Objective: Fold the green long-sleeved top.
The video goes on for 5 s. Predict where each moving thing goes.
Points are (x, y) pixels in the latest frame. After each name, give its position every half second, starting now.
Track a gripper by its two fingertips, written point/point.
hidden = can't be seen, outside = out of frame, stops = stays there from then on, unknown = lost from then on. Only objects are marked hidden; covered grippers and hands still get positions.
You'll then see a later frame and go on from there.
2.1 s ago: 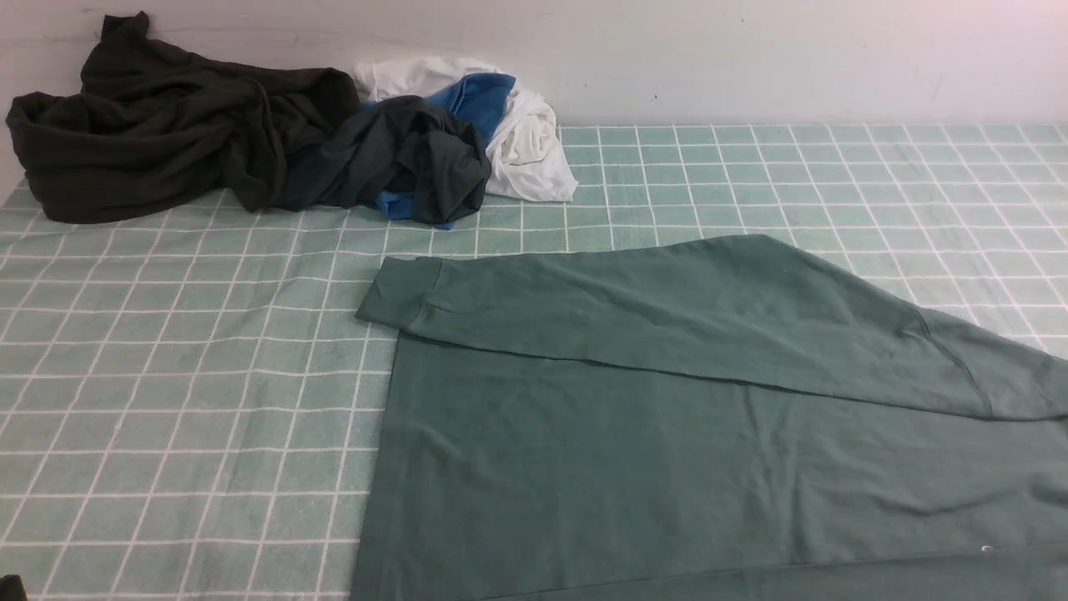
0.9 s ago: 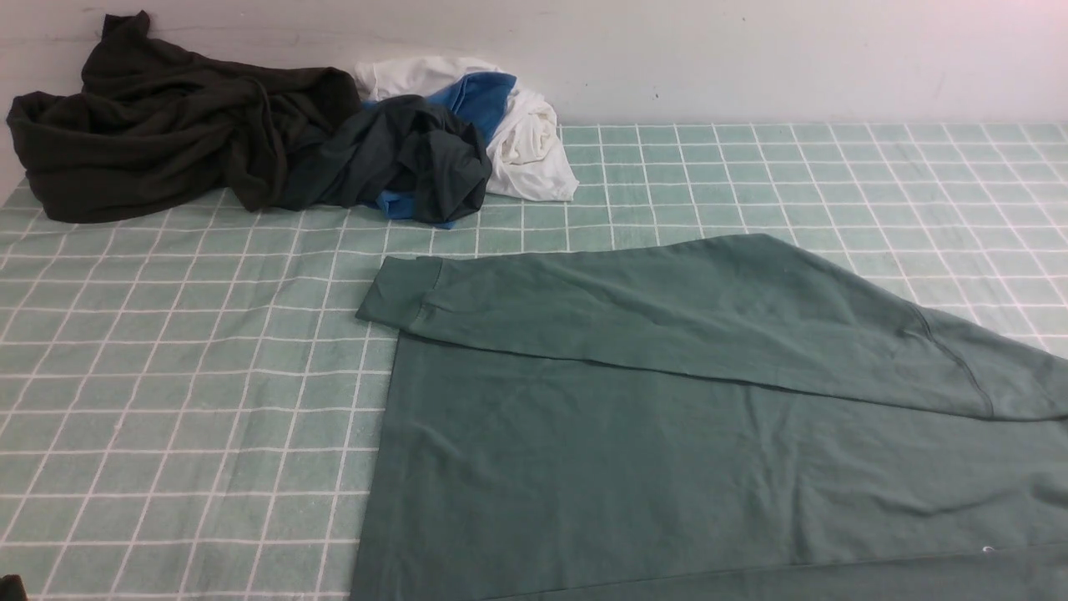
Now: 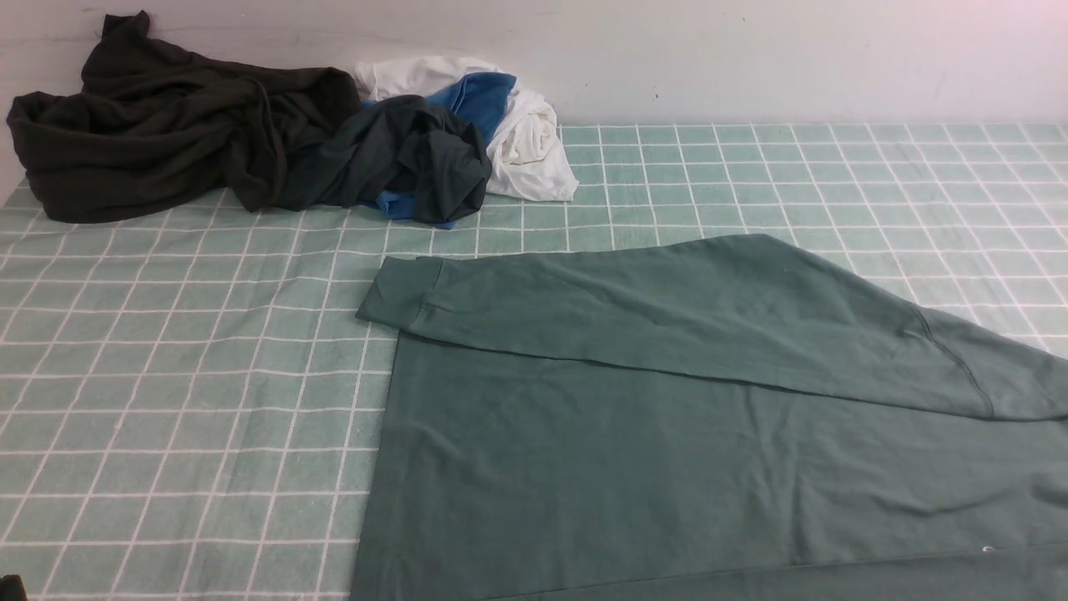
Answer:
robot's left gripper: (14, 597)/(14, 597) (40, 589)/(40, 589) (82, 581)/(83, 581) (33, 477)/(33, 477) (266, 533)/(266, 534) outside outside (452, 486)/(452, 486) (458, 403)/(464, 414) (416, 342)/(447, 369) (369, 342)/(404, 363)
robot's right gripper: outside outside outside outside outside outside outside (1037, 586)/(1037, 586) (1058, 567)/(1066, 566) outside outside

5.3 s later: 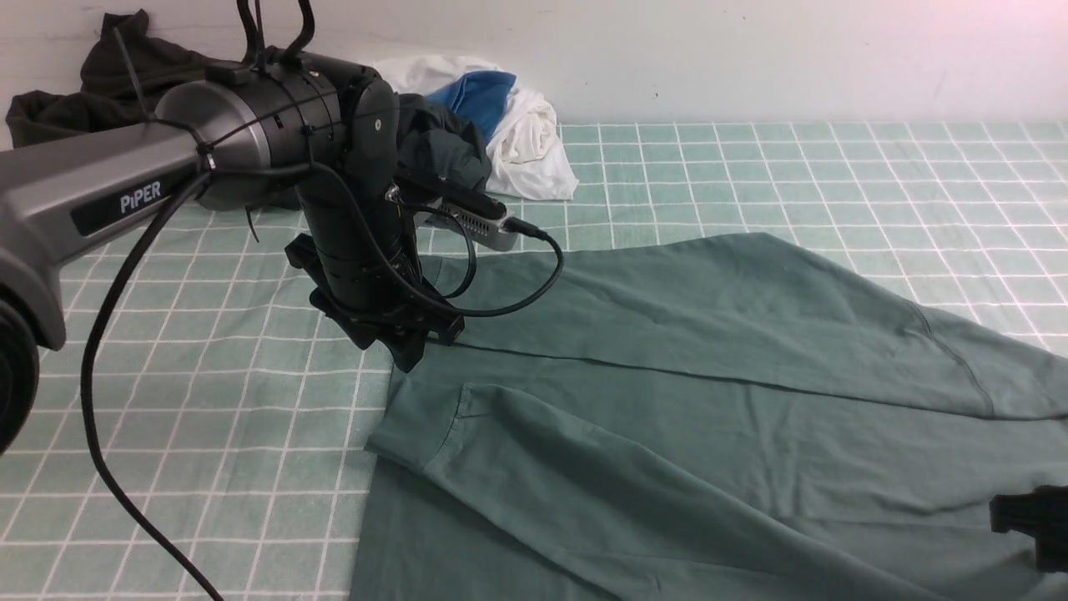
green long-sleeved top: (701, 444) (701, 444) (701, 444) (701, 444) (701, 444) (701, 444) (701, 448) (694, 455) (688, 459) stops
robot's left gripper: (376, 344)/(411, 364) (377, 349)/(412, 369) (378, 349)/(412, 369) (325, 329)/(367, 344) (360, 301)/(407, 304) (391, 314)/(395, 314) (393, 277)/(399, 278) (296, 583)/(321, 587) outside outside outside
robot's right gripper: (1057, 562)/outside (1049, 539)/outside outside outside (1057, 484)/outside (1061, 491)/outside outside (1028, 421)/outside (1016, 536)/(1055, 521) (993, 563)/(1028, 541) (995, 563)/(1030, 541)

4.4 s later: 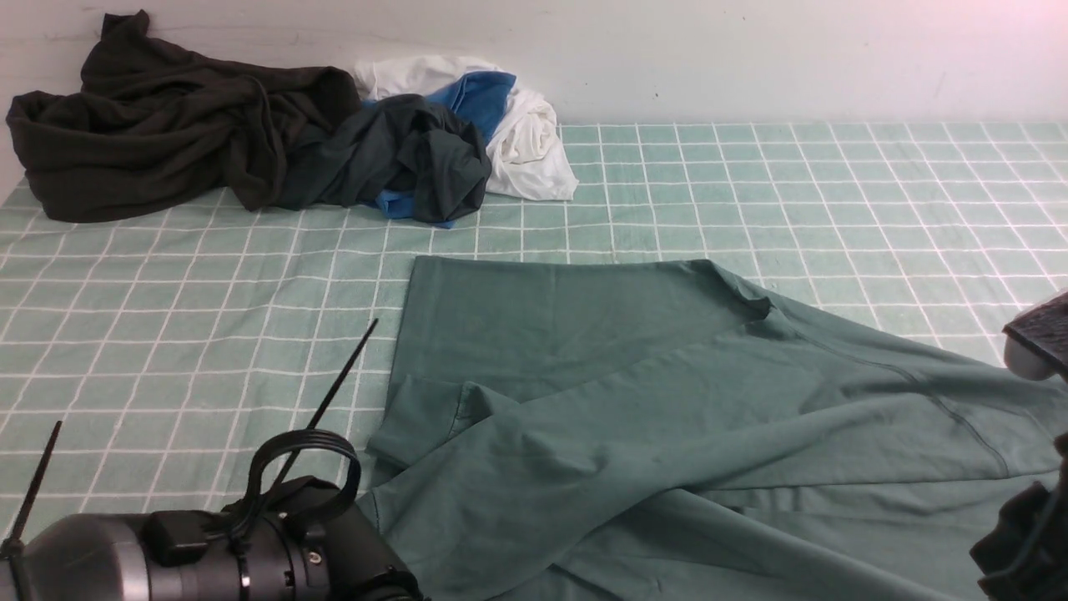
green long-sleeved top: (688, 459) (688, 459) (671, 462) (644, 469) (618, 475) (590, 469) (646, 406) (653, 393) stops
robot's left gripper: outside outside outside outside outside (246, 580)/(247, 582) (278, 241)/(280, 243) (330, 236)/(339, 244) (328, 225)/(365, 246) (341, 432)/(341, 432) (322, 443)/(322, 443)
robot's right gripper: (992, 563)/(1027, 542) (995, 563)/(1030, 541) (986, 574)/(1019, 544) outside outside (952, 557)/(952, 553) (933, 296)/(934, 294) (859, 289)/(871, 274) (759, 294)/(804, 278) (839, 314)/(879, 304) (1063, 386)/outside

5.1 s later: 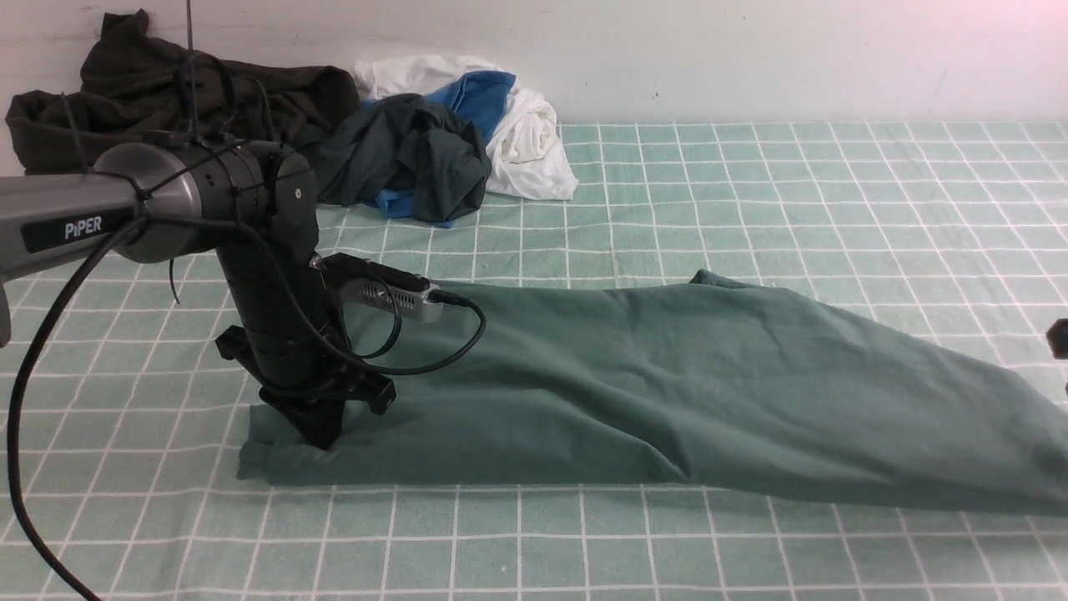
green long-sleeved top: (651, 396) (651, 396) (685, 393) (673, 376) (587, 396) stops
robot's left gripper: (324, 443)/(324, 443) (326, 443)/(326, 443) (323, 426)/(323, 426) (232, 257)/(232, 257) (38, 383)/(38, 383) (29, 494)/(29, 494) (34, 501)/(34, 501) (32, 501)/(32, 501) outside outside outside
robot's right gripper: outside (1028, 469)/outside outside (855, 138)/(861, 136) (432, 313)/(438, 309) (480, 339)/(534, 298) (498, 405)/(543, 373) (493, 317)/(538, 285) (561, 223)/(586, 206) (778, 191)/(779, 190) (1063, 287)/(1063, 287)

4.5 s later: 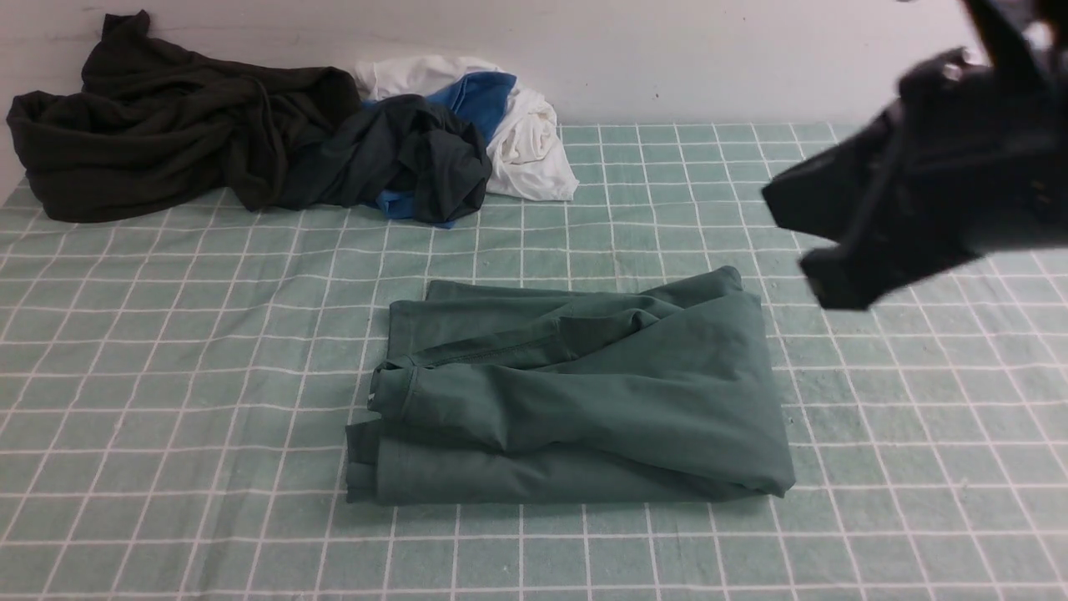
robot's left gripper: outside outside outside outside outside outside outside outside outside (14, 596)/(14, 596) (14, 597)/(14, 597)
robot's right gripper: (778, 191)/(779, 190) (1063, 287)/(1063, 287) outside outside outside outside stops

